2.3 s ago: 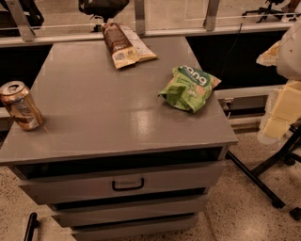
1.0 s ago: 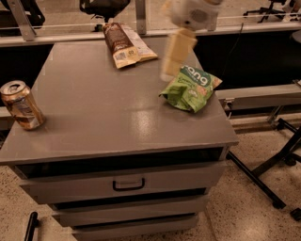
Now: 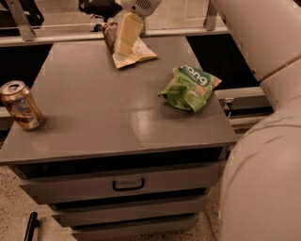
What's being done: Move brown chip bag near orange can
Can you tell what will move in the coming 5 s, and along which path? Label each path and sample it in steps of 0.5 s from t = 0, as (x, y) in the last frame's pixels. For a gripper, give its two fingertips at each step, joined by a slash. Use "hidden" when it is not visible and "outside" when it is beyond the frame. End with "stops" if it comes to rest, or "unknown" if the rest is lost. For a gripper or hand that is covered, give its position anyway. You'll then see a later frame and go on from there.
robot gripper: (119, 59)/(117, 3) (124, 59)/(126, 11) (129, 59)/(135, 19) (130, 60)/(140, 26) (124, 61)/(135, 30) (118, 63)/(131, 34) (112, 62)/(124, 38) (112, 60)/(121, 42) stops

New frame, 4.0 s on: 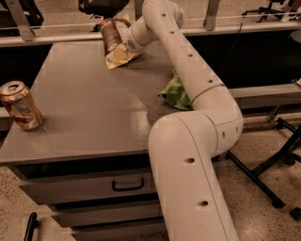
brown chip bag: (120, 43) (120, 43) (120, 43) (120, 43) (120, 43) (120, 43) (120, 43) (120, 42) (120, 42) (119, 41) (111, 38)
robot gripper: (111, 59)/(120, 43) (111, 59)/(120, 43) (111, 59)/(120, 43) (112, 59)/(120, 43) (112, 59)/(120, 43) (111, 59)/(120, 43) (111, 59)/(120, 43) (111, 58)/(120, 43) (111, 58)/(120, 43) (111, 56)/(118, 43) (105, 45)/(110, 36)

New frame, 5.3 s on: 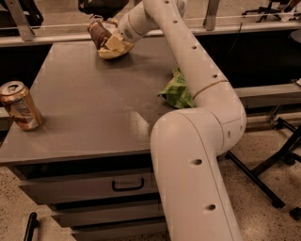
brown chip bag: (110, 40) (109, 41) (109, 42) (107, 42) (95, 42) (87, 40) (91, 37) (92, 36) (90, 40) (88, 43) (83, 50)
robot gripper: (104, 47)/(110, 37) (104, 50)/(110, 39) (105, 51)/(110, 40) (103, 50)/(108, 39) (92, 45)/(97, 36) (84, 40)/(89, 32) (87, 35)/(92, 27) (90, 33)/(94, 25) (91, 37)/(95, 28) (93, 42)/(97, 31) (89, 50)/(93, 39)

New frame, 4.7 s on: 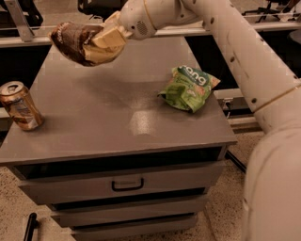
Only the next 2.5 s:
brown chip bag: (87, 44) (80, 54) (74, 64) (69, 71) (67, 74) (74, 86)
robot gripper: (93, 43)/(97, 32) (86, 53)/(91, 42) (80, 63)/(84, 51) (74, 71)/(79, 57) (72, 72)/(78, 58) (75, 86)/(77, 47)

